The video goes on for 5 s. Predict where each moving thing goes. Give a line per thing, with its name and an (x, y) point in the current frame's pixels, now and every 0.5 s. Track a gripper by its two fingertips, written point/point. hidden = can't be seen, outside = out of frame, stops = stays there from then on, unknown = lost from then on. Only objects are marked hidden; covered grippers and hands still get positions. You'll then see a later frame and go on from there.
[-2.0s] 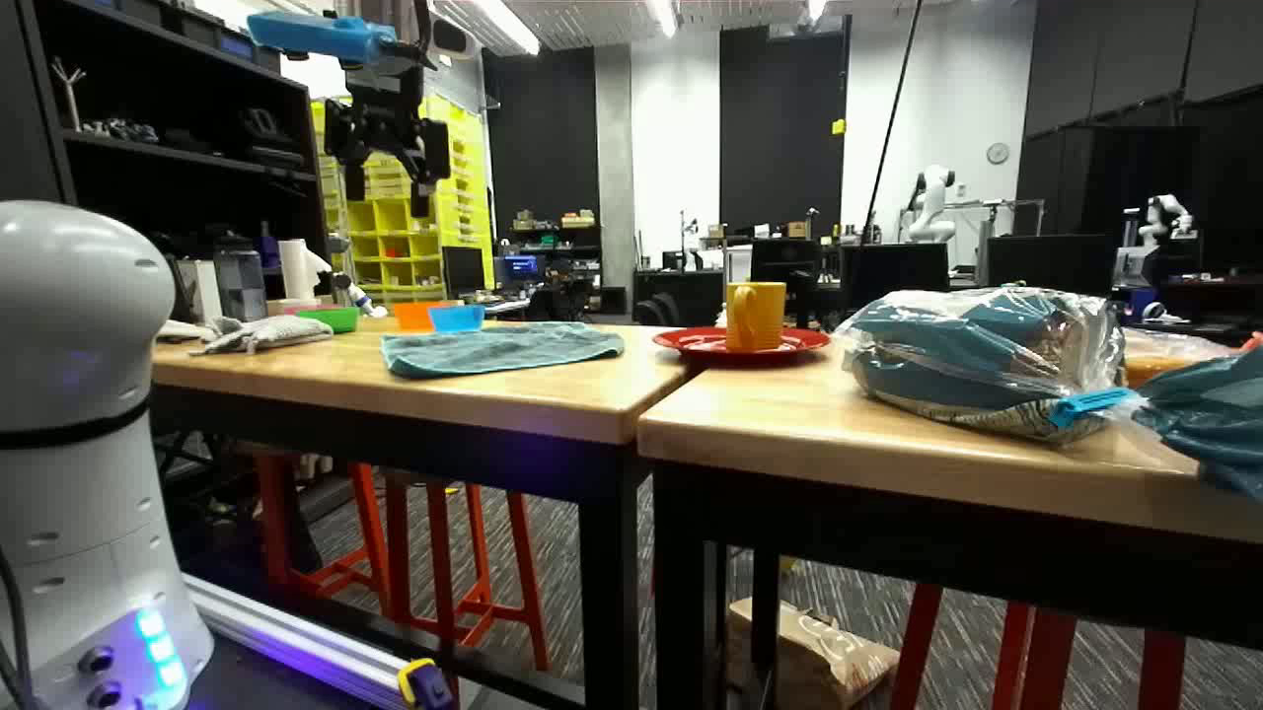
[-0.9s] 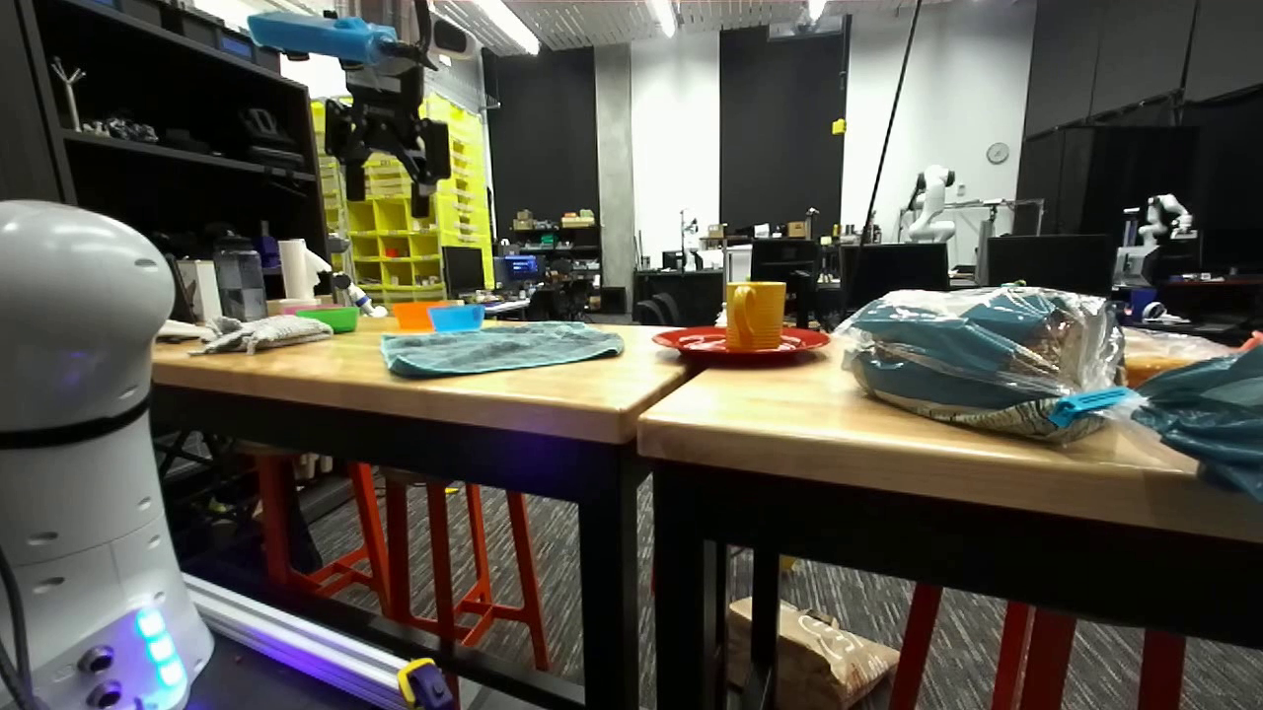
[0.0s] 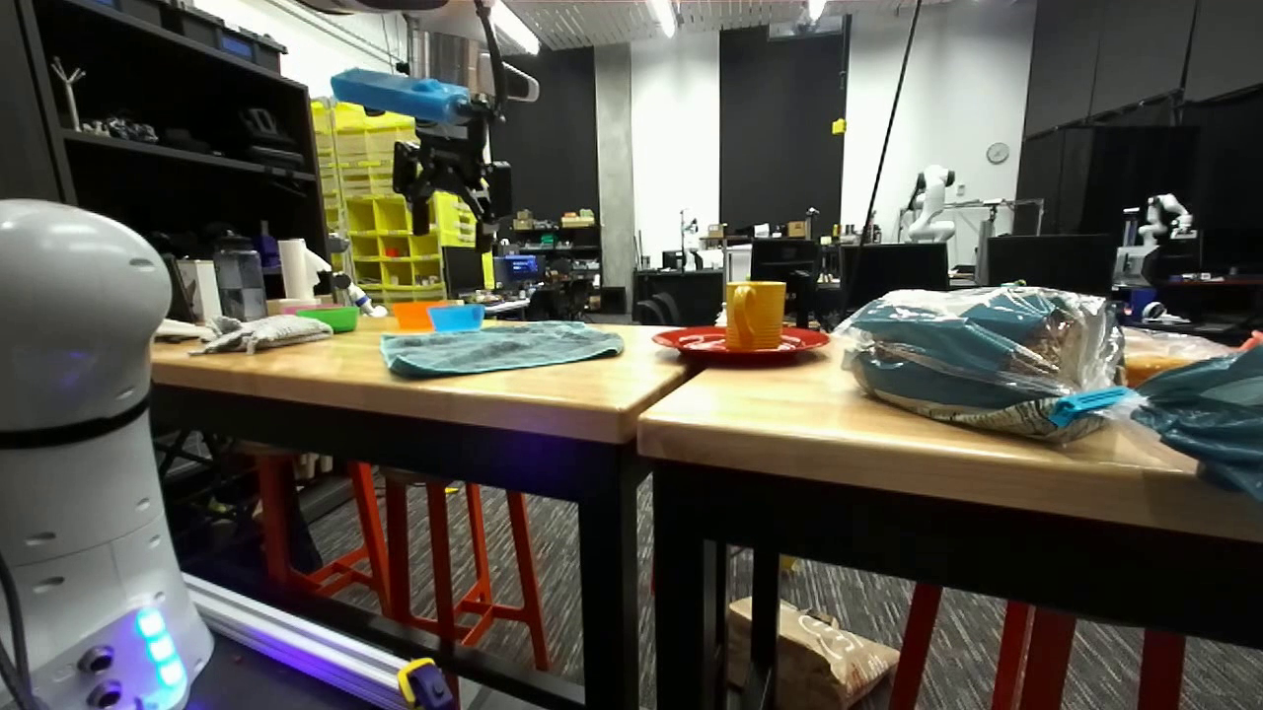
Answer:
gripper: (481, 256)/(424, 239) (507, 290)/(454, 273) (534, 316)/(484, 299) (568, 328)/(520, 311) (593, 339)/(547, 319) (602, 354)/(558, 333) (608, 361)/(565, 340) (622, 356)/(581, 337) (608, 356)/(574, 337) (595, 354)/(580, 345) (597, 346)/(595, 346)

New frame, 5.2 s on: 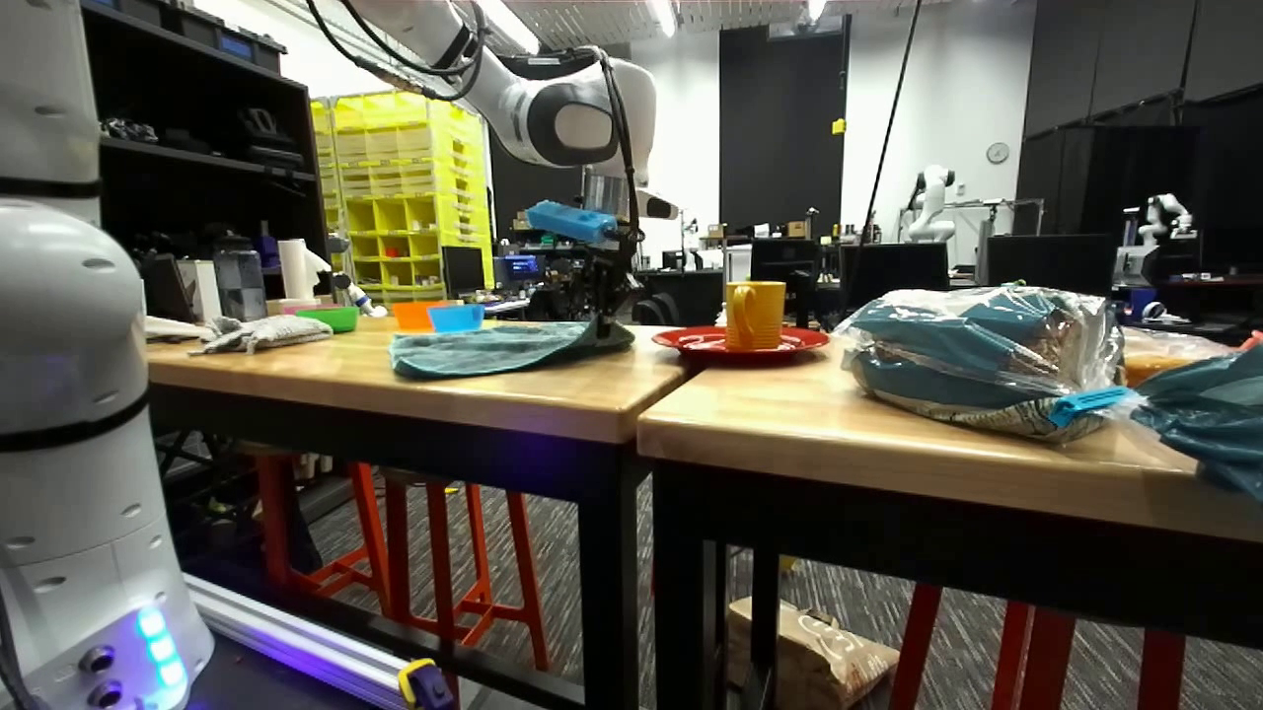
teal towel: (509, 349) (517, 345) (512, 341) (507, 337) (501, 333) (486, 333) (476, 333) (466, 335) stops
gripper: (601, 340)/(599, 340) (599, 329)/(598, 329) (584, 317)/(583, 317) (550, 307)/(549, 307) (519, 305)/(518, 305) (489, 305)/(488, 305) (471, 305)/(469, 305) (449, 310)/(448, 310) (439, 320)/(430, 321) (444, 316)/(416, 319) (435, 299)/(399, 297)

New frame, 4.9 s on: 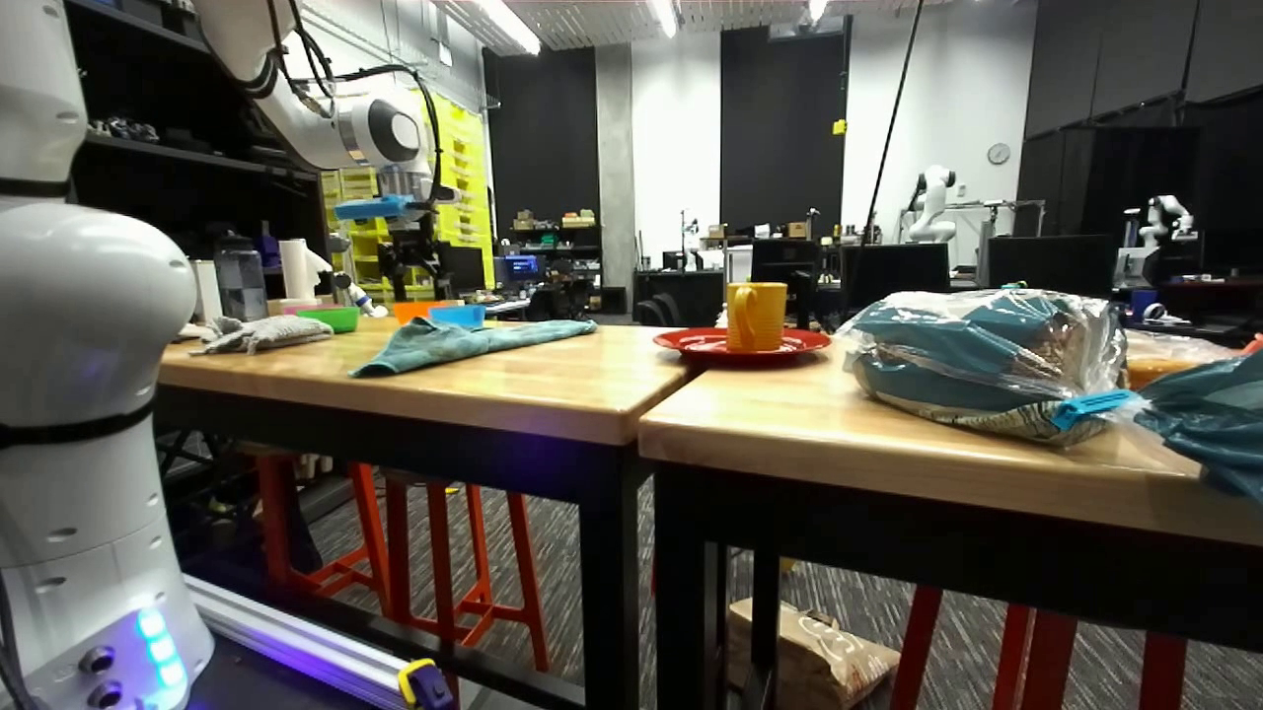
gripper: (440, 302)/(402, 302) (429, 291)/(392, 286) (474, 281)/(429, 274) (496, 290)/(451, 277) (469, 294)/(425, 276) (441, 322)/(399, 301) (436, 347)/(395, 325) (425, 358)/(384, 335) (415, 361)/(376, 337) (410, 363)/(372, 338) (406, 366)/(368, 341)

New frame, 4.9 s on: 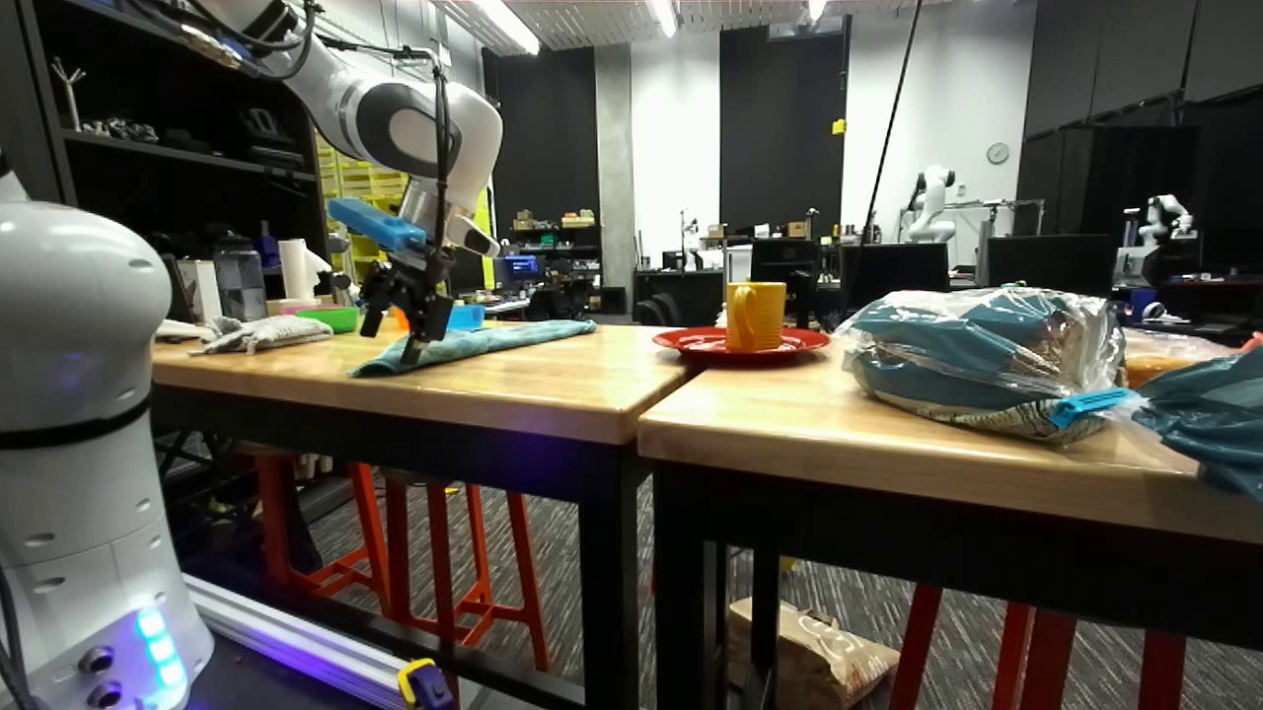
teal towel: (462, 343) (458, 342) (453, 340) (448, 338) (436, 334) (424, 329) (424, 327) (436, 329) (450, 329) (460, 331) (466, 335)
gripper: (406, 366)/(368, 340) (394, 367)/(371, 350) (379, 359)/(378, 358) (347, 335)/(347, 335) (313, 303)/(312, 302) (330, 283)/(329, 283) (380, 277)/(379, 277) (423, 276)/(422, 276) (456, 275)/(455, 274) (485, 282)/(484, 281) (506, 295)/(504, 295)

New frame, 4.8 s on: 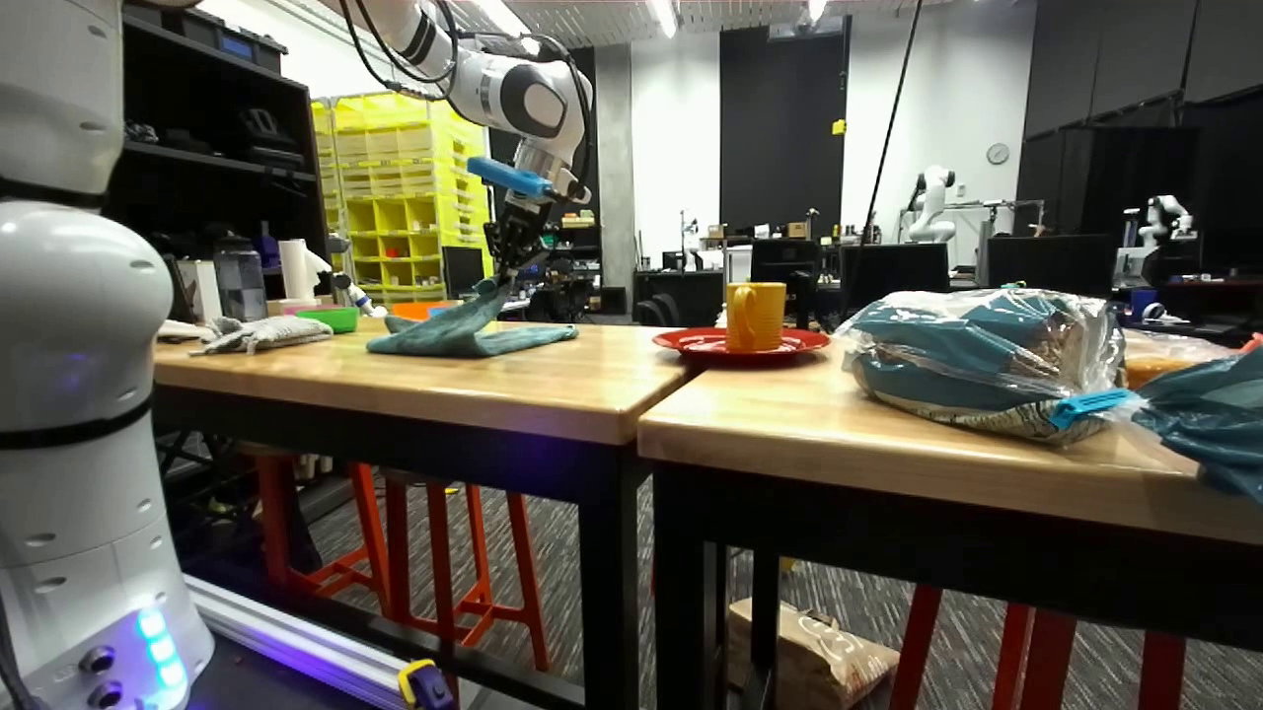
gripper: (499, 289)/(498, 289) (517, 305)/(505, 299) (536, 300)/(504, 287) (510, 290)/(472, 273) (461, 284)/(442, 275) (460, 299)/(460, 299) (482, 314)/(481, 314) (503, 315)/(503, 315) (527, 326)/(527, 326) (549, 321)/(549, 321) (534, 312)/(531, 312)

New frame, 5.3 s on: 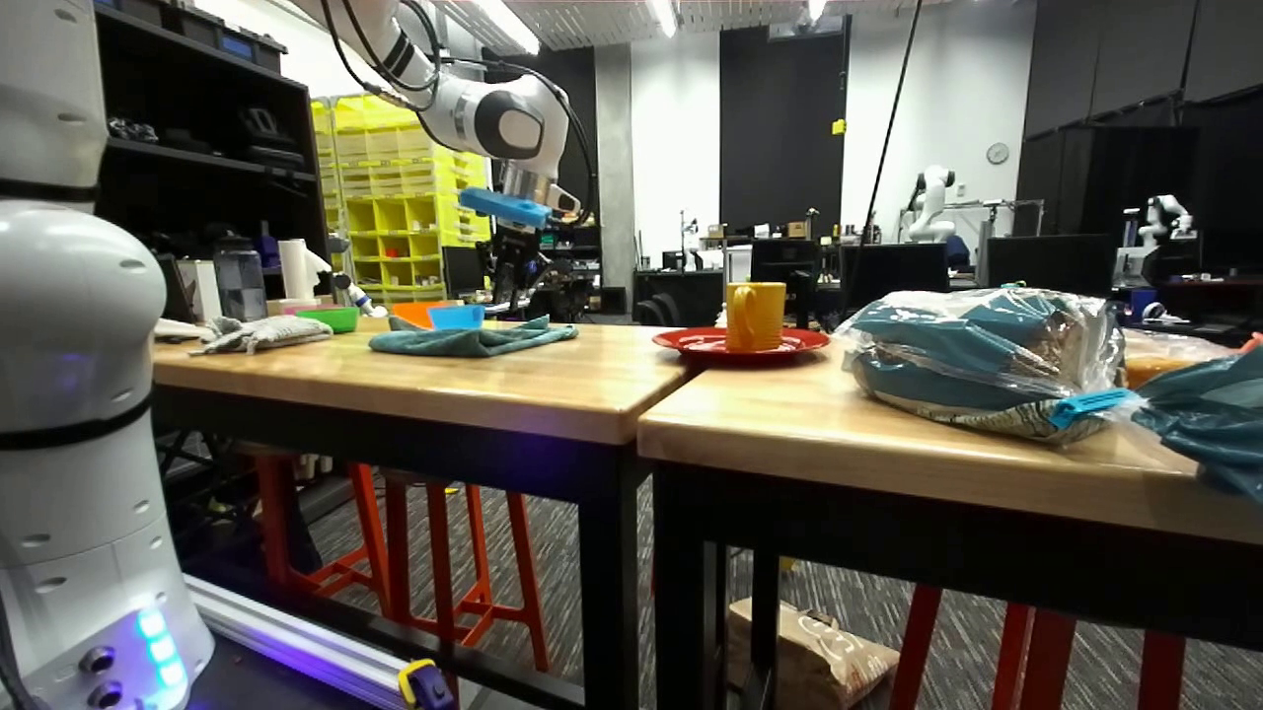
gripper: (511, 311)/(496, 306) (474, 301)/(432, 292) (440, 312)/(387, 306) (418, 321)/(362, 320) (409, 328)/(352, 331) (414, 334)/(358, 340) (417, 332)/(362, 340) (414, 336)/(359, 345) (415, 344)/(368, 352) (405, 346)/(391, 349) (377, 342)/(373, 342)

